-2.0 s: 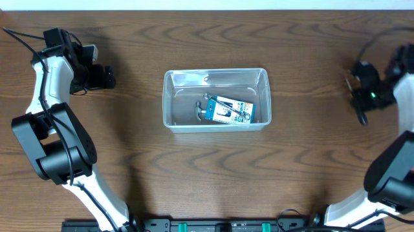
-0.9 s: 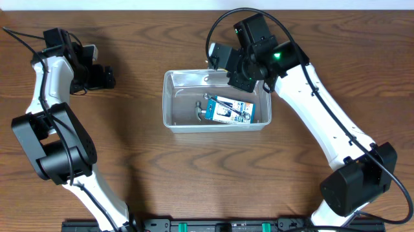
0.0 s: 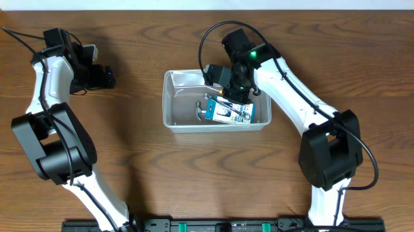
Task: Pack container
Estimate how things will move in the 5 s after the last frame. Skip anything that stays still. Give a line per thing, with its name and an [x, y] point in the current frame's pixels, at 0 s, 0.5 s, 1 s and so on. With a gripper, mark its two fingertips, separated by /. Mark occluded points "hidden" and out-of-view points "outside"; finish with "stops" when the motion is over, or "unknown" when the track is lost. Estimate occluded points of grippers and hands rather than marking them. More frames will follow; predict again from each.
black and yellow screwdriver: [228, 93] [229, 99] [234, 96] [235, 93] [235, 97] stops
robot's right gripper: [227, 98]/[229, 94] [228, 105]/[229, 101] [225, 116]/[233, 90] [219, 79]/[231, 49] [238, 54]/[261, 18] [288, 51]/[336, 17] [317, 100]/[369, 80] [290, 95]/[334, 80] [291, 108]/[334, 93] [300, 108]/[346, 98] [350, 113]/[406, 115]

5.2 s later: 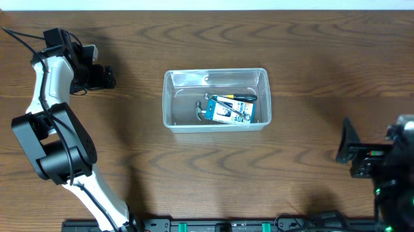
robot's left gripper: [87, 87]/[115, 82] [87, 87]/[115, 82] [87, 87]/[115, 82] [87, 87]/[115, 82] [87, 87]/[115, 82] [87, 87]/[115, 82] [87, 87]/[115, 82] [87, 87]/[115, 82] [87, 87]/[115, 82] [87, 87]/[115, 82] [87, 77]/[116, 74]
robot's right gripper: [345, 118]/[398, 119] [333, 130]/[378, 136] [324, 134]/[366, 139] [320, 122]/[360, 126] [311, 124]/[349, 127] [309, 125]/[346, 128] [307, 127]/[343, 129] stops

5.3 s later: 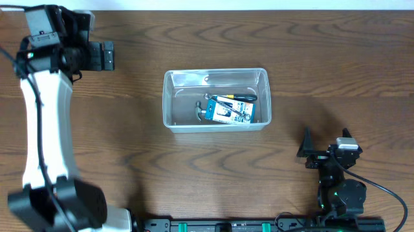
robot's left gripper: [78, 50]/[113, 51] [71, 36]/[117, 44] [35, 67]/[100, 78] [84, 98]/[135, 114] [103, 104]/[145, 114] [94, 120]/[133, 121] [90, 127]/[122, 119] [97, 131]/[128, 121] [103, 136]/[132, 126] stops

